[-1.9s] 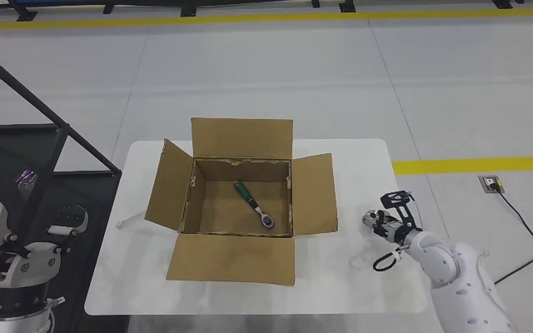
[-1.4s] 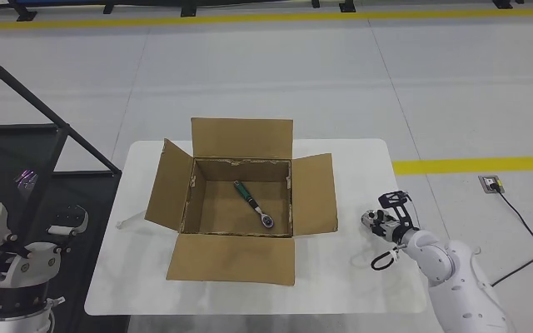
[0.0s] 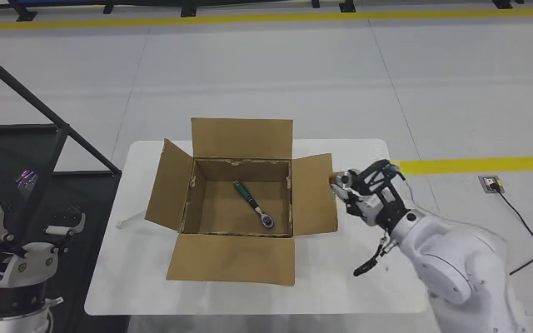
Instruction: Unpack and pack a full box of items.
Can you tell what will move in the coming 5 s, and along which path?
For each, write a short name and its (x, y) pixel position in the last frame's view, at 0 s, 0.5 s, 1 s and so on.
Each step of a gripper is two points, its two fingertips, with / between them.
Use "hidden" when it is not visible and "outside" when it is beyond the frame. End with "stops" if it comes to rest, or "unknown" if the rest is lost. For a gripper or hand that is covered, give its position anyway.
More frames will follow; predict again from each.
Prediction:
round metal socket: (343, 181) (281, 191) (255, 200) (240, 203) (231, 203) (236, 203) hidden hidden hidden hidden hidden
robot's left gripper: (74, 209)/outside (56, 216)/outside (56, 216)/outside (80, 219)/(3, 215) (82, 221)/(7, 218) (82, 221)/(7, 218) (82, 221)/(7, 218) (94, 219)/(40, 208) (123, 219)/(89, 204) (124, 218)/(91, 203) (147, 213)/(124, 198)
robot's right gripper: (333, 184)/(342, 178) (255, 196)/(262, 188) (256, 193)/(263, 186) (226, 210)/(231, 201) (228, 209)/(234, 203) (234, 211)/(240, 205) (221, 222)/(248, 194) (194, 208)/(224, 173) (184, 196)/(216, 159) (179, 199)/(209, 160) (191, 217)/(219, 166)

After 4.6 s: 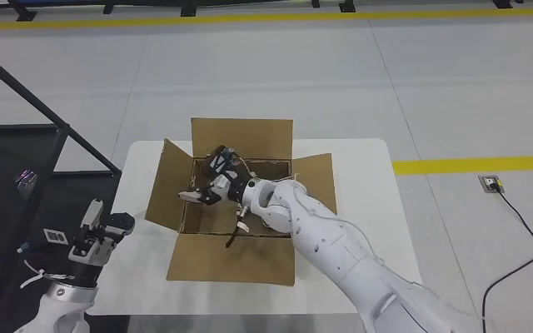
robot's left gripper: (126, 217)/(95, 202) (154, 215)/(134, 200) (185, 217)/(180, 199) (196, 217)/(202, 197) (198, 215)/(207, 191) (195, 214)/(203, 187) (192, 213)/(199, 185) (189, 213)/(193, 183) (181, 206)/(178, 177) (151, 243)/(144, 217) (175, 280)/(167, 255)
robot's right gripper: (178, 199)/(208, 160) (202, 221)/(232, 167) (234, 215)/(267, 165) (305, 184)/(319, 164) (343, 175)/(349, 183) (328, 175)/(324, 177) (277, 183)/(282, 185) (252, 189)/(269, 188) (249, 191)/(268, 187) (258, 167)/(266, 158) (255, 155)/(263, 148)

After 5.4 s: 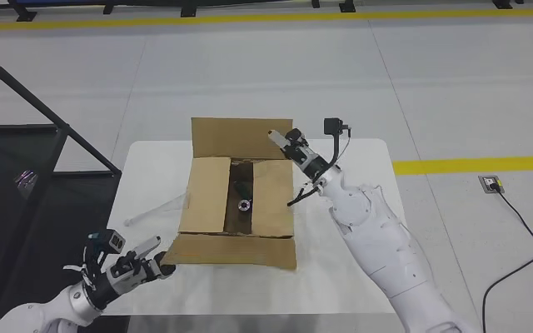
robot's left gripper: (173, 261)/(155, 238) (172, 223)/(154, 197) (185, 208)/(182, 180) (188, 210)/(187, 182) (188, 210)/(190, 182) (188, 207)/(192, 181) (189, 204)/(195, 177) (190, 202)/(194, 174) (192, 201)/(197, 173) (176, 195)/(172, 167) (137, 192)/(105, 166)
robot's right gripper: (270, 133)/(289, 134) (290, 125)/(306, 136) (290, 122)/(303, 136) (277, 121)/(295, 134) (283, 118)/(285, 133) (272, 135)/(280, 152) (265, 144)/(275, 165) (261, 162)/(272, 180) (262, 167)/(272, 184) (267, 168)/(276, 187) (269, 168)/(278, 187)

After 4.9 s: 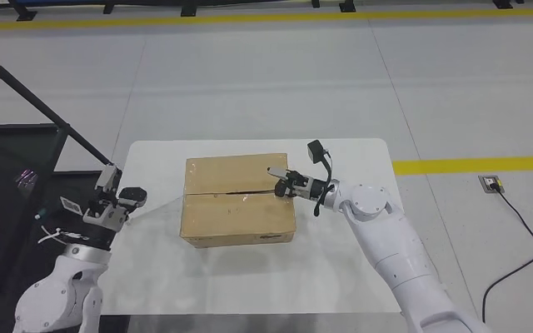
clear tape strip: (155, 212) (155, 212) (152, 209) (149, 204) (142, 197) (122, 179) (136, 169) (168, 175) (201, 181) (228, 186) (228, 186)
robot's left gripper: (139, 191)/(110, 165) (139, 197)/(107, 170) (154, 237)/(127, 208) (162, 219)/(141, 191) (152, 199)/(119, 175) (151, 189)/(118, 167) (164, 182)/(140, 161) (174, 176)/(159, 154) (189, 177)/(185, 156) (206, 175)/(212, 156) (204, 174)/(200, 155)
robot's right gripper: (269, 168)/(278, 187) (269, 168)/(278, 187) (269, 168)/(278, 187) (269, 168)/(278, 187) (269, 168)/(278, 187) (269, 168)/(278, 187) (267, 168)/(274, 186) (282, 170)/(282, 184) (289, 173)/(288, 187) (298, 178)/(294, 190) (296, 169)/(295, 181)

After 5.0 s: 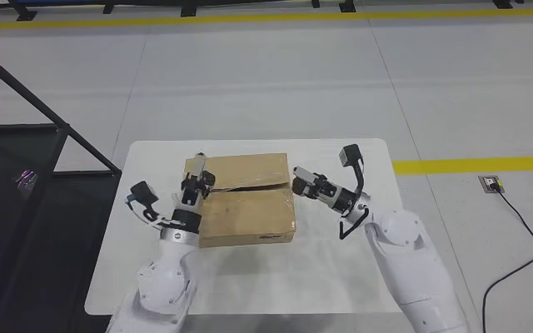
robot's left gripper: (204, 174)/(200, 155) (132, 201)/(100, 179) (122, 236)/(106, 218) (137, 226)/(126, 208) (142, 228)/(133, 212) (144, 230)/(136, 214) (140, 227)/(131, 209) (141, 228)/(132, 210) (139, 229)/(129, 211) (141, 228)/(132, 211) (148, 215)/(135, 194)
robot's right gripper: (296, 169)/(295, 181) (275, 157)/(286, 165) (269, 173)/(284, 172) (266, 154)/(288, 157) (260, 156)/(278, 161) (267, 149)/(279, 152) (264, 141)/(282, 144) (262, 154)/(281, 158) (264, 160)/(278, 163) (266, 171)/(279, 166) (266, 209)/(278, 191)

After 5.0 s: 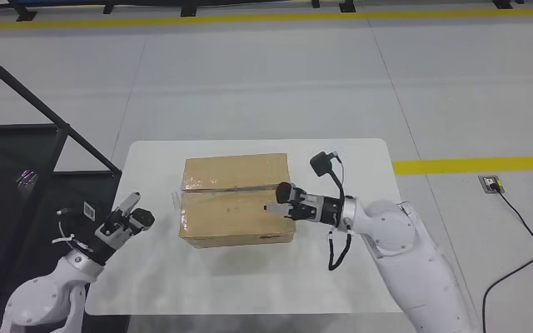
robot's left gripper: (148, 215)/(135, 194) (167, 205)/(168, 186) (179, 202)/(184, 189) (179, 194)/(179, 194) (179, 192)/(179, 192) (181, 192)/(181, 192) (184, 193)/(184, 193) (184, 193)/(184, 193) (170, 202)/(181, 189) (165, 202)/(168, 188) (181, 201)/(187, 189)
robot's right gripper: (266, 209)/(278, 191) (276, 230)/(286, 203) (276, 229)/(285, 204) (266, 228)/(277, 205) (242, 222)/(256, 204) (210, 197)/(234, 191) (211, 170)/(241, 179) (217, 170)/(247, 184) (222, 167)/(252, 184) (230, 163)/(257, 182) (251, 163)/(275, 184)

